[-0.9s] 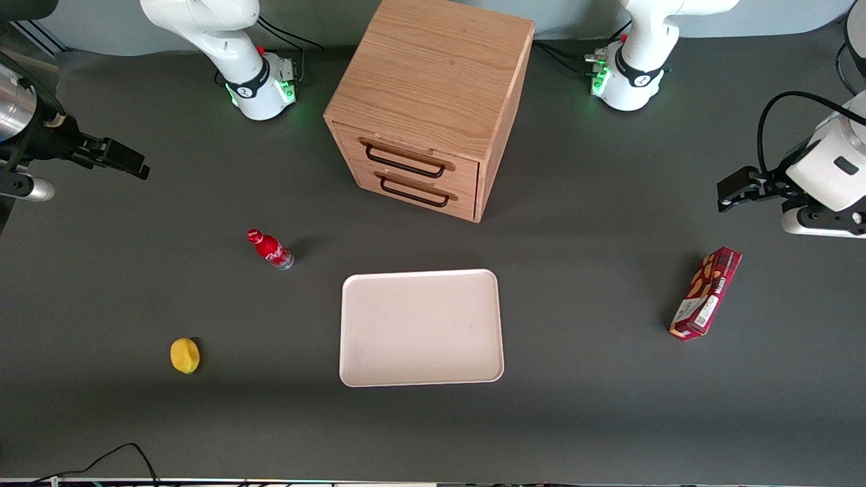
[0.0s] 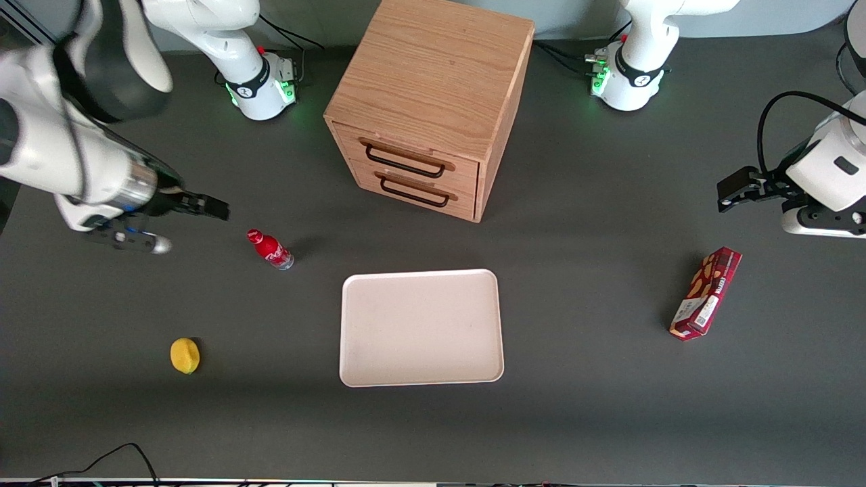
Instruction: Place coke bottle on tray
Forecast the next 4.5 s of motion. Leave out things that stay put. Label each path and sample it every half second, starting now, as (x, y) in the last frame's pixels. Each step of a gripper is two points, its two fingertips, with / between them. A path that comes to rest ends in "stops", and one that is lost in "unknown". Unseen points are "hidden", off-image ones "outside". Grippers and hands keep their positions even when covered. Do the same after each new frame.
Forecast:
red coke bottle: (272, 250) (272, 250) (272, 250) (252, 245) (231, 240) (273, 279) (330, 329) (352, 348) stops
left gripper: (226, 216)/(227, 206) (269, 242)/(273, 231) (263, 240)/(265, 230) (238, 232)/(241, 221) (212, 225)/(216, 213) (256, 271)/(261, 259) (318, 331)/(323, 320) (338, 356)/(345, 343) (283, 313)/(289, 298) (170, 216)/(170, 201)

